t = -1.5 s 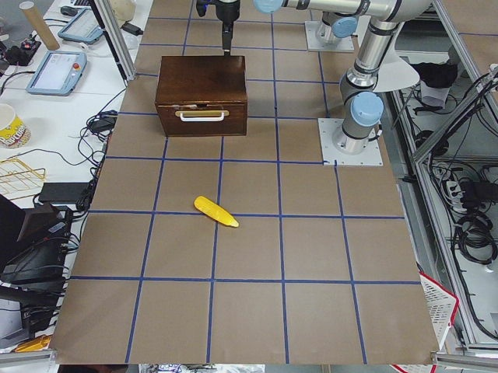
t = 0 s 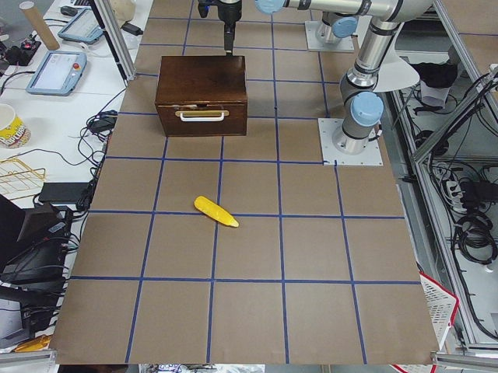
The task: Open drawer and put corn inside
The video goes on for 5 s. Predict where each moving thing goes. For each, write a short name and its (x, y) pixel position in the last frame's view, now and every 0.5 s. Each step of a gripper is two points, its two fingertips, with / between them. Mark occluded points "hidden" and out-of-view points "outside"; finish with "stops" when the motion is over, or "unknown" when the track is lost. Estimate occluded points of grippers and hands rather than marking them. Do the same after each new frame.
robot's left gripper: (229, 58)/(231, 42) (229, 58)/(231, 42) (229, 57)/(230, 41) (228, 57)/(230, 41) (228, 57)/(230, 41) (225, 60)/(226, 44) (218, 86)/(219, 69) (209, 119)/(212, 100) (203, 134)/(205, 113) stops

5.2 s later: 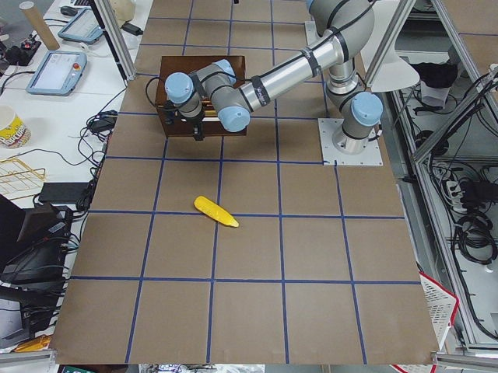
wooden drawer with white handle: (202, 111) (202, 111) (202, 111) (202, 111) (202, 112) (202, 115) (202, 118) (202, 121) (202, 123) stops
robot's left gripper: (202, 137)/(201, 116) (205, 138)/(204, 118) (206, 139)/(205, 119) (204, 141)/(204, 120) (204, 142)/(203, 121) (204, 147)/(204, 126) (204, 152)/(204, 131) (204, 156)/(205, 134) (204, 161)/(205, 139) (205, 163)/(206, 141) (205, 167)/(206, 144)

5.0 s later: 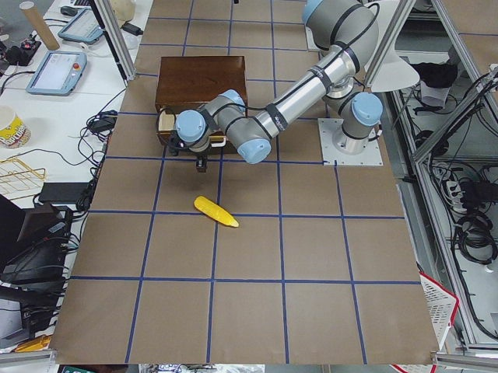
yellow corn cob: (216, 211) (216, 211) (216, 211) (216, 211) (216, 211) (216, 211) (215, 211) (215, 212) (215, 212) (210, 193) (203, 164)
robot's left gripper: (205, 166)/(206, 144) (204, 170)/(206, 148) (206, 176)/(209, 153) (203, 198)/(210, 176) (204, 209)/(213, 189) (203, 217)/(213, 197) (207, 219)/(216, 201) (211, 217)/(215, 209) (211, 215)/(214, 209) (205, 206)/(208, 200) (199, 171)/(200, 166)

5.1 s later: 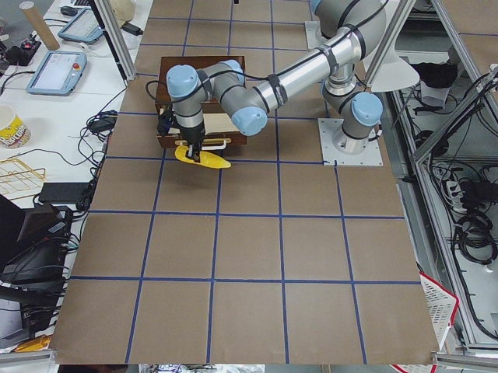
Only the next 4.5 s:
yellow corn cob: (202, 158) (202, 141) (202, 125) (204, 115) (208, 122) stops
robot's left gripper: (198, 161)/(199, 156) (194, 120)/(195, 115) (197, 113)/(197, 108) (202, 120)/(201, 115) (203, 123)/(202, 115) (201, 121)/(199, 104) (204, 100)/(201, 83) (211, 74)/(209, 58) (224, 59)/(223, 44) (235, 53)/(234, 38)

